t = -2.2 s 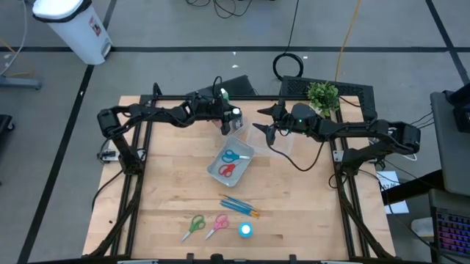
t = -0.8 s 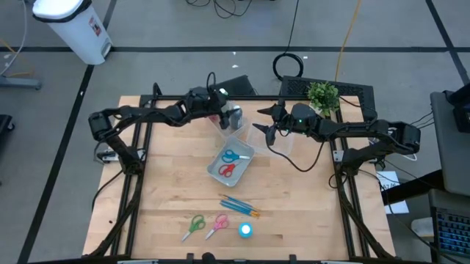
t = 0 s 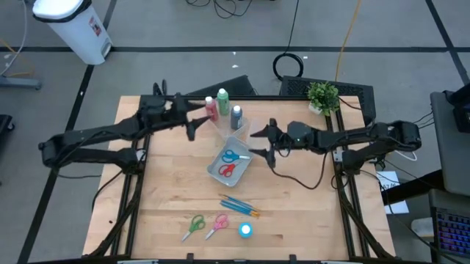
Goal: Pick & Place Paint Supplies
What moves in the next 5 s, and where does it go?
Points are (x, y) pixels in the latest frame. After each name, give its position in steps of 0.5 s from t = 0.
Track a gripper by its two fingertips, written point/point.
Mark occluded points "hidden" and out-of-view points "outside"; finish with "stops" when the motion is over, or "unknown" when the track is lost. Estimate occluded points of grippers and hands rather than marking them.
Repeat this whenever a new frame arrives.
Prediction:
blue paintbrush: (238, 201) (238, 201) (238, 201) (238, 201) (238, 201) (238, 201) (238, 200) (239, 201) (239, 197) (239, 198) (250, 173)
robot's left gripper: (205, 106)/(210, 117) (200, 123)/(202, 135) (204, 142)/(203, 154) stops
robot's right gripper: (248, 150)/(250, 137) (252, 182)/(249, 168) (254, 214)/(251, 199) (258, 215)/(259, 204) (260, 212)/(260, 204) (260, 209)/(260, 203) (259, 205)/(259, 202) (259, 202)/(259, 202) (258, 200)/(258, 200) (258, 201)/(258, 201) (268, 189)/(268, 189)

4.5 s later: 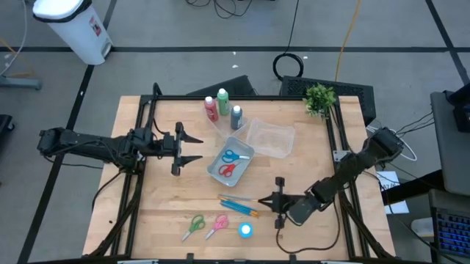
blue paintbrush: (239, 198) (250, 173) (261, 149) (265, 134) (266, 134) (267, 135) (266, 140) (265, 144) stops
robot's right gripper: (258, 201)/(258, 201) (268, 189)/(268, 189) (279, 158)/(279, 158) (279, 144)/(279, 144) (280, 143)/(280, 143) (281, 143)/(281, 143) (280, 144)/(282, 142) (270, 150)/(273, 144) (269, 170)/(268, 161) (271, 175)/(269, 166) (271, 175)/(270, 166)

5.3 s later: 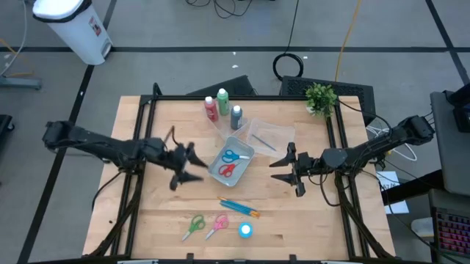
blue paintbrush: (236, 205) (236, 205) (236, 205) (236, 205) (237, 205) (237, 204) (239, 202) (243, 192) (244, 180) (243, 171) (242, 171)
robot's left gripper: (209, 168)/(204, 180) (216, 205)/(209, 217) (220, 193)/(216, 205) (219, 196)/(214, 207) (217, 199)/(215, 204) (216, 201)/(216, 201) (220, 198)/(220, 198) (224, 196)/(224, 196) (225, 177)/(224, 177) (223, 172)/(223, 172) (223, 172)/(223, 172)
robot's right gripper: (271, 174)/(269, 165) (271, 174)/(269, 165) (271, 174)/(269, 166) (271, 174)/(269, 166) (270, 174)/(269, 166) (271, 174)/(269, 166) (271, 174)/(269, 166) (270, 174)/(269, 166) (267, 178)/(266, 168) (260, 176)/(260, 161) (255, 174)/(255, 162)

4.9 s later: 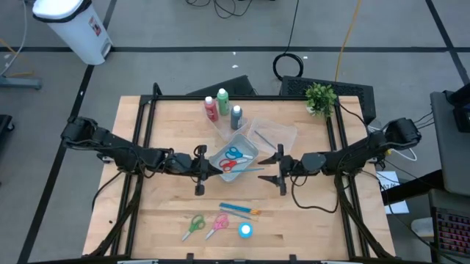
blue paintbrush: (242, 171) (242, 171) (242, 171) (242, 171) (242, 171) (244, 171) (254, 161) (268, 163) (272, 159) (272, 153) (271, 146)
robot's left gripper: (223, 172)/(223, 172) (222, 172)/(222, 172) (222, 172)/(222, 172) (222, 172)/(222, 172) (222, 172)/(222, 173) (222, 172)/(222, 173) (224, 164)/(225, 170) stops
robot's right gripper: (257, 175)/(257, 163) (248, 176)/(248, 164) (248, 173)/(248, 164) (248, 171)/(248, 166) (248, 170)/(248, 167) (248, 170)/(248, 170) (257, 161)/(257, 161) (274, 164)/(275, 164) (273, 156)/(274, 156) (273, 150)/(273, 150) (269, 146)/(270, 145)

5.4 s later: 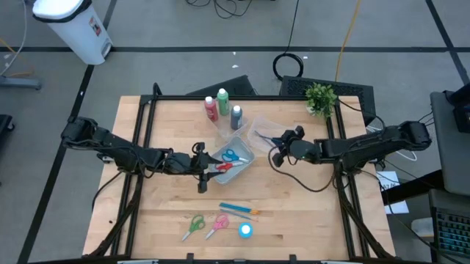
blue paintbrush: (270, 139) (264, 141) (265, 140) (267, 139) (267, 141) (263, 146) stops
robot's left gripper: (223, 163)/(224, 172) (223, 163)/(224, 172) (223, 163)/(224, 172) (223, 163)/(224, 172) (223, 163)/(224, 172) (223, 163)/(224, 172) (223, 163)/(224, 172) (223, 163)/(224, 172) (223, 163)/(224, 172) (231, 184)/(228, 201) (238, 209)/(231, 226)
robot's right gripper: (271, 139)/(272, 139) (261, 141)/(261, 141) (262, 141)/(263, 140) (269, 136)/(269, 136) (266, 140)/(266, 140) (264, 143)/(268, 137) (264, 145)/(268, 138) (262, 156)/(265, 148) (262, 158)/(265, 150) (262, 158)/(265, 150) (261, 165)/(263, 156)

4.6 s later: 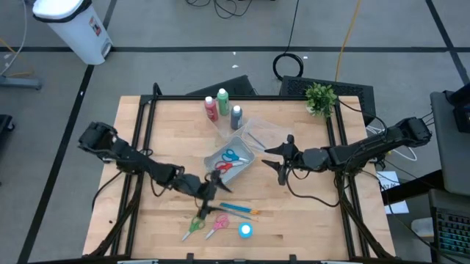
light blue paint bottle: (245, 230) (245, 230) (248, 234) (249, 235) (249, 235) (249, 235) (250, 235) (250, 232) (247, 220) (238, 192) (230, 164)
robot's left gripper: (233, 193)/(227, 211) (240, 212)/(233, 230) (245, 227)/(237, 244) (254, 231)/(247, 249) (256, 230)/(248, 248) (256, 230)/(248, 248) (258, 230)/(251, 247) (256, 233)/(253, 243) (252, 220)/(249, 231) (249, 193)/(247, 204) (236, 157)/(237, 168)
robot's right gripper: (262, 159)/(264, 151) (261, 166)/(262, 157) (259, 192)/(258, 182) (259, 200)/(258, 190) (260, 201)/(258, 191) (260, 201)/(258, 191) (260, 201)/(258, 191) (260, 201)/(258, 191) (260, 200)/(258, 190) (256, 192)/(256, 182) (249, 161)/(251, 152)

